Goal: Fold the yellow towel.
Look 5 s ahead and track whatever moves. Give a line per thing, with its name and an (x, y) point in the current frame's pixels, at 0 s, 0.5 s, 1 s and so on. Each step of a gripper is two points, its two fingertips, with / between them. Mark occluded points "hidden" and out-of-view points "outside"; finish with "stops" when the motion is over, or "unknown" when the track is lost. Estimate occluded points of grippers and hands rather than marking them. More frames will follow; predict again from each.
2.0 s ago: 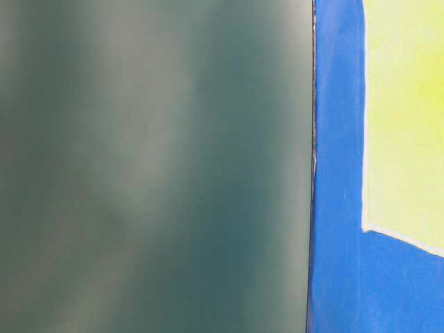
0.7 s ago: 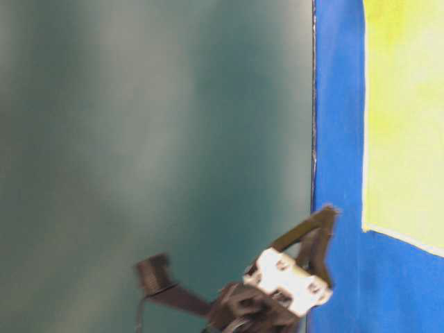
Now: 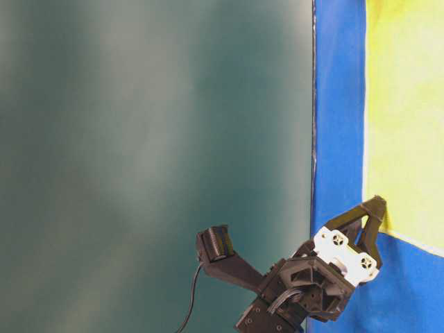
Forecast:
yellow towel: (405, 122) (405, 122) (398, 122) (397, 121) (416, 124) (435, 127) (438, 135) (438, 135) (438, 135) (438, 135) (437, 119)
left gripper: (385, 201)/(378, 197) (375, 206)/(369, 203) (358, 204)/(351, 200) (362, 210)/(355, 204) (405, 230)/(398, 222) (443, 253)/(442, 245) (443, 264)/(443, 254) (443, 276)/(443, 267) (443, 241)/(437, 232) (442, 216)/(416, 211) (443, 218)/(434, 210)

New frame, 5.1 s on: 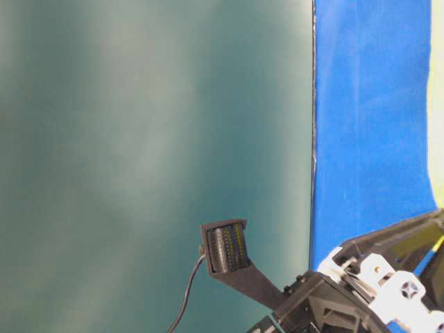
yellow towel: (436, 114) (436, 108) (411, 144) (369, 140) (334, 90) (318, 44) (311, 18) (336, 24) (380, 51) (398, 70) (399, 86)
left gripper: (443, 221)/(442, 211) (443, 219)/(443, 212) (399, 225)/(392, 220) (316, 218)/(308, 210) (276, 134)/(265, 126) outside outside outside (443, 76)/(443, 68) (437, 108)/(427, 99) (426, 160)/(398, 152)
right gripper: outside outside outside outside (237, 8)/(241, 3) outside outside outside (305, 116)/(309, 109) (301, 118)/(305, 112) (295, 122)/(299, 116)

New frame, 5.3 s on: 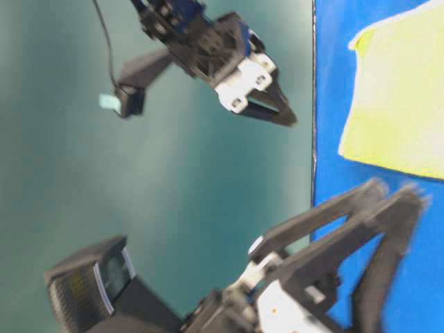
yellow towel: (399, 96) (399, 96) (399, 96) (399, 96) (399, 96) (399, 96) (400, 97) (385, 92) (377, 86) (380, 80) (397, 80)
left gripper: (420, 192)/(380, 184) (246, 223)/(227, 213) (223, 242)/(206, 235) (235, 233)/(219, 227) (296, 188)/(285, 183) (358, 144)/(351, 140) (361, 150)/(357, 148) (331, 149)/(326, 146) (313, 148)/(308, 145) (324, 150)/(318, 146) (383, 155)/(376, 150)
right gripper: (291, 125)/(296, 119) (231, 63)/(236, 58) (215, 11)/(222, 7) (229, 17)/(236, 12) (295, 38)/(301, 32) (362, 59)/(366, 53) (363, 70)/(368, 64) (335, 64)/(339, 59) (317, 56)/(322, 50) (328, 44)/(332, 38) (385, 23)/(386, 19)

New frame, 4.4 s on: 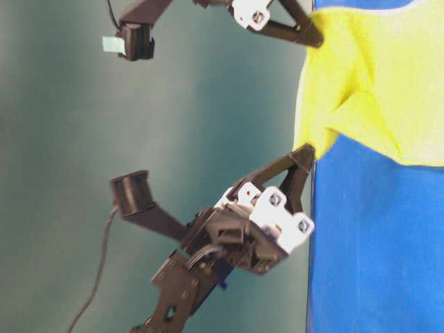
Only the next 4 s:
yellow towel: (377, 80) (394, 80) (412, 80) (417, 82) stops
left gripper: (314, 149)/(308, 145) (372, 154)/(366, 149) (431, 159)/(423, 154) (443, 175)/(443, 160) (421, 199)/(376, 176) outside outside outside outside
right gripper: (318, 47)/(323, 41) (375, 27)/(376, 22) (432, 7)/(429, 4) outside outside outside outside outside outside

